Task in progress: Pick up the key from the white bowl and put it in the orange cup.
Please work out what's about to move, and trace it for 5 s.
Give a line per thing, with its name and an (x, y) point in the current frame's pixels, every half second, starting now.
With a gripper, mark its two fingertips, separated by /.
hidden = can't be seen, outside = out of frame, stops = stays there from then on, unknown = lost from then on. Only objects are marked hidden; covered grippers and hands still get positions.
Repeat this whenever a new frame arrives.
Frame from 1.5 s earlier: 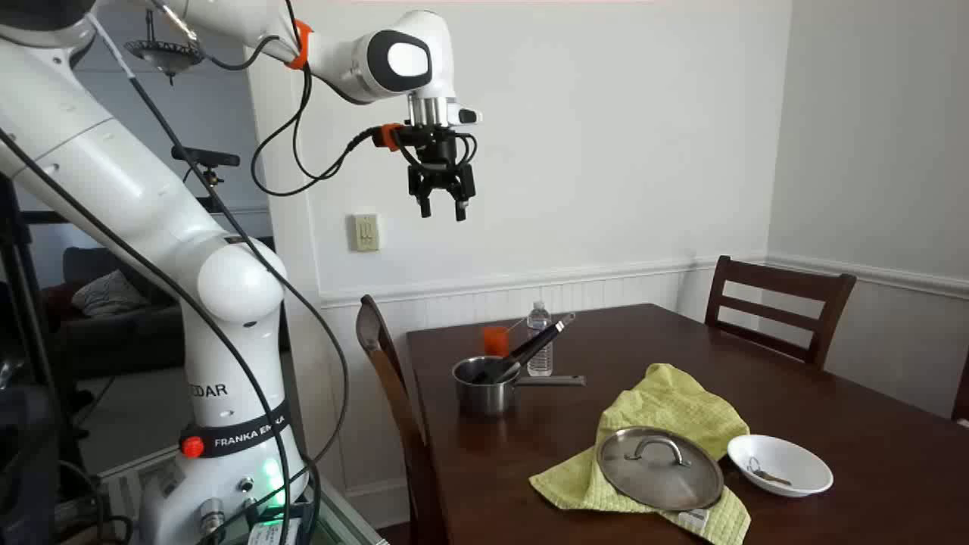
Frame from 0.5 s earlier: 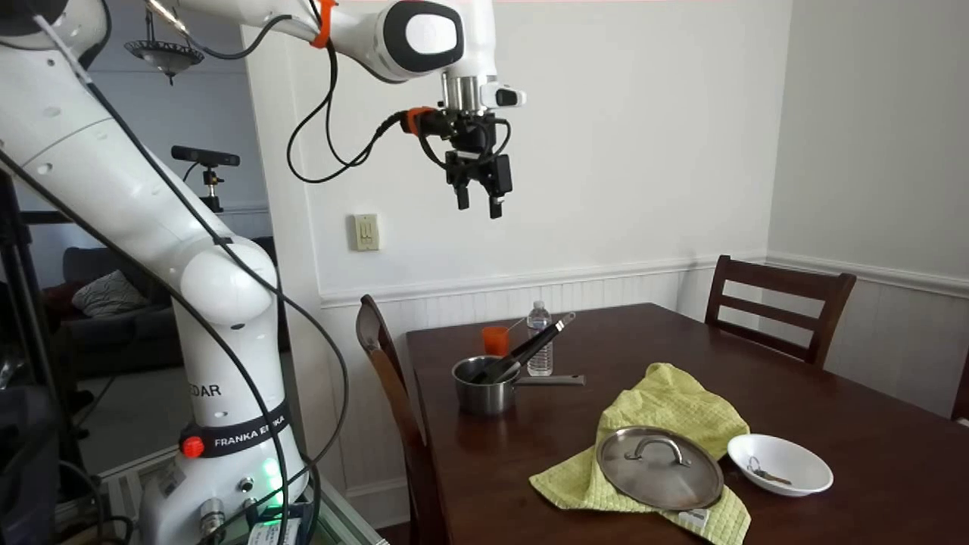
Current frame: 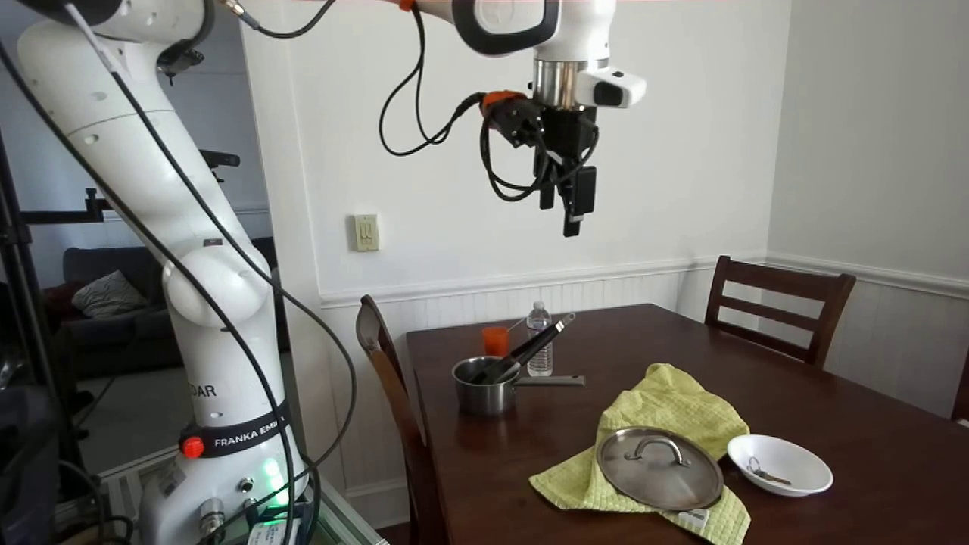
gripper: (570, 235)/(548, 211) (624, 243)/(605, 215) (630, 238)/(611, 210) (627, 243)/(604, 221) (693, 270)/(656, 261) (787, 308)/(733, 306) (840, 322)/(770, 329) (821, 378)/(753, 372) (786, 418)/(720, 404) (792, 429)/(724, 418) (787, 423)/(727, 419)

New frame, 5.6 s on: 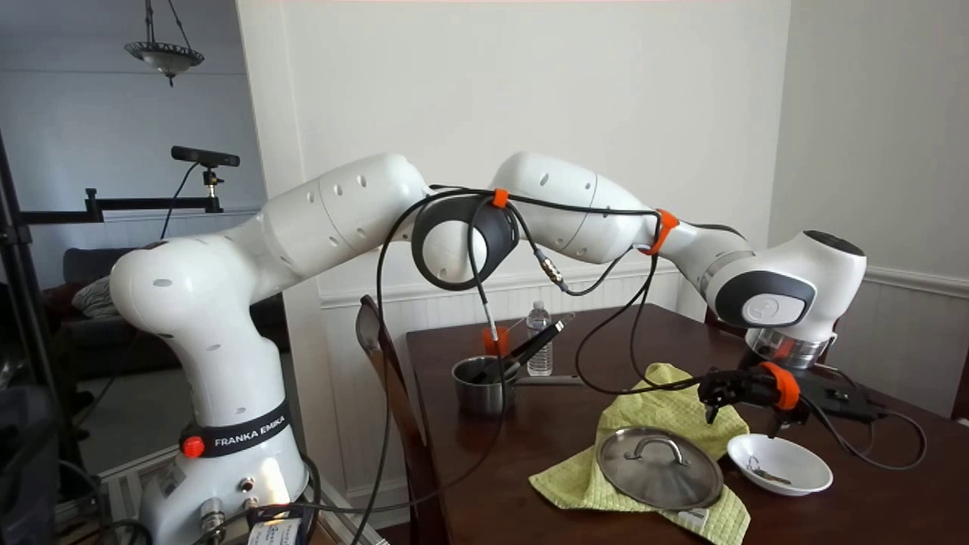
metal key with ring: (769, 472) (769, 472) (769, 472) (769, 472) (769, 472) (775, 474) (781, 476) (786, 440) (721, 390) (656, 364) (636, 352)
gripper: (766, 437)/(710, 424) (769, 440)/(712, 424) (786, 451)/(728, 432) (806, 466)/(750, 447) (800, 473)/(751, 459) (787, 481)/(753, 472) (773, 476)/(770, 475) (779, 437)/(776, 436) (721, 387)/(718, 387) (637, 361)/(635, 361) (632, 367)/(630, 367)

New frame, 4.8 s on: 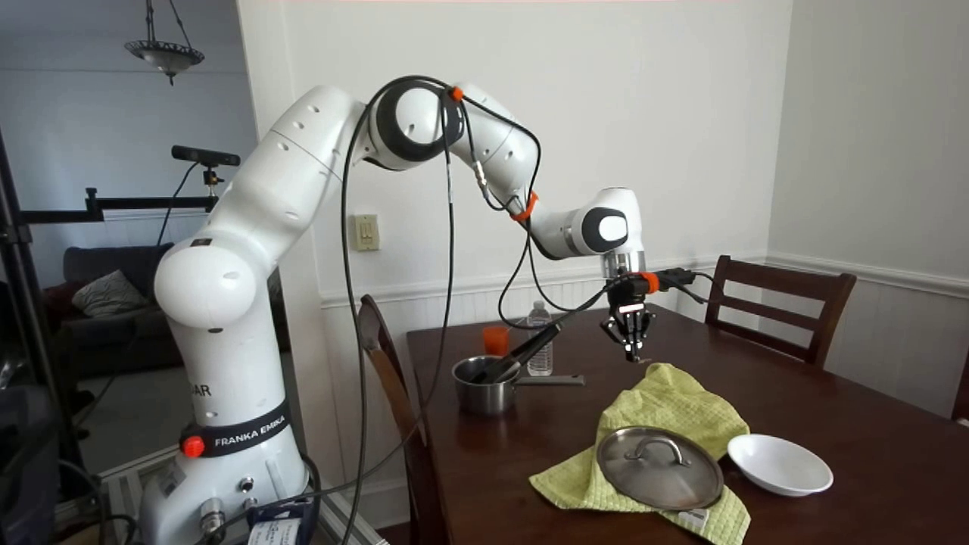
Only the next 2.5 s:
metal key with ring: (639, 360) (630, 340) (569, 292) (529, 273) (525, 288) (525, 295)
gripper: (634, 360)/(633, 361) (626, 345)/(624, 346) (574, 282)/(573, 283) (514, 267)/(513, 267) (528, 292)/(527, 292) (513, 300)/(512, 300)

